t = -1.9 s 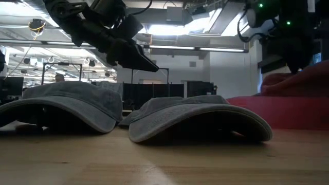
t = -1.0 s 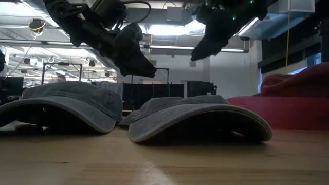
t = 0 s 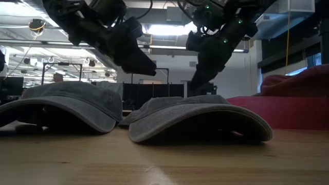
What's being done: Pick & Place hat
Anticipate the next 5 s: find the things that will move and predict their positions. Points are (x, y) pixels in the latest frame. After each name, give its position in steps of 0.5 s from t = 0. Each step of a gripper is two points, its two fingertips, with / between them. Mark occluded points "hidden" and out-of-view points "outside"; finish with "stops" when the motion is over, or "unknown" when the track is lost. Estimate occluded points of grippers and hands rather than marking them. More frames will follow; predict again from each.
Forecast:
gray baseball cap: (195, 119) (195, 118) (194, 118) (190, 117) (187, 115) (190, 109) (193, 104) (191, 100) (209, 73) (231, 64) (244, 76)
robot's left gripper: (155, 74)/(156, 68) (162, 98)/(163, 94) (173, 124)/(174, 124) (169, 129)/(169, 131) (173, 119)/(172, 119) (184, 81)/(184, 81) (184, 79)/(184, 79) (181, 68)/(181, 69) (150, 43)/(151, 42) (147, 45)/(149, 44) (147, 46)/(149, 45)
robot's right gripper: (191, 87)/(191, 90) (191, 88)/(191, 90) (192, 88)/(191, 90) (193, 89)/(193, 91) (194, 84)/(192, 90) (191, 78)/(189, 86) (192, 81)/(191, 83) (191, 79)/(191, 81) (200, 47)/(200, 49) (229, 41)/(231, 41) (234, 54)/(236, 54)

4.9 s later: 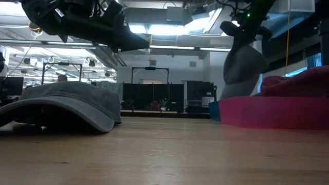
gray baseball cap: (244, 73) (248, 88) (255, 94) (260, 99) stops
gray baseball cap: (57, 107) (57, 107) (57, 107) (57, 107) (57, 107) (57, 107) (57, 107) (57, 108) (60, 109) (73, 109) (92, 110)
robot's left gripper: (147, 46)/(149, 45) (147, 48)/(148, 47) (147, 49)/(148, 48) (147, 49)/(148, 48) (147, 49)/(148, 47) (141, 50)/(140, 46) (67, 90)/(68, 88) (55, 116)/(55, 117) (69, 117)/(70, 120) (69, 117)/(69, 121) (93, 116)/(93, 120)
robot's right gripper: (233, 52)/(235, 52) (242, 69)/(244, 68) (258, 76)/(261, 75) (265, 86)/(270, 83) (252, 71)/(263, 66) (212, 60)/(218, 64) (203, 62)/(207, 67) (202, 71)/(207, 75) stops

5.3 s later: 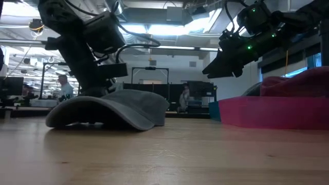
gray baseball cap: (109, 110) (111, 109) (137, 108) (150, 105) (163, 101) (167, 100) (170, 101) (207, 69) (230, 67) (236, 71) (242, 89)
robot's left gripper: (111, 124)/(109, 128) (123, 126)/(123, 126) (152, 97)/(152, 97) (162, 79)/(162, 79) (166, 75)/(166, 75) (168, 73)/(168, 73) (168, 66)/(169, 68) (153, 57)/(156, 58) (148, 57)/(151, 57) stops
robot's right gripper: (203, 73)/(208, 77) (203, 73)/(208, 77) (204, 67)/(204, 76) (202, 55)/(203, 70) (185, 69)/(187, 83) (180, 77)/(181, 82) (181, 78)/(181, 80) (198, 39)/(198, 40) (221, 45)/(222, 46) (229, 49)/(230, 49) (231, 72)/(232, 72)

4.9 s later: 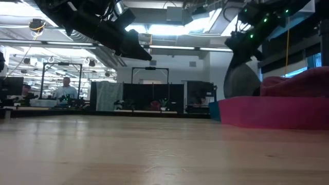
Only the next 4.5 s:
gray baseball cap: (241, 87) (246, 94) (250, 97) stops
robot's left gripper: (147, 58)/(150, 59) (147, 59)/(150, 60) (146, 62)/(149, 63) (146, 62)/(149, 63) (128, 62)/(132, 61) (105, 63)/(108, 61) (94, 59)/(97, 56) (82, 59)/(86, 56) (85, 61)/(88, 58) (86, 61)/(89, 58)
robot's right gripper: (230, 67)/(231, 67) (251, 83)/(253, 83) (255, 90)/(257, 89) (251, 87)/(260, 83) (220, 65)/(227, 67) (238, 51)/(231, 64) (253, 52)/(243, 66) (260, 52)/(249, 65) (265, 42)/(253, 56) (263, 44)/(252, 57)

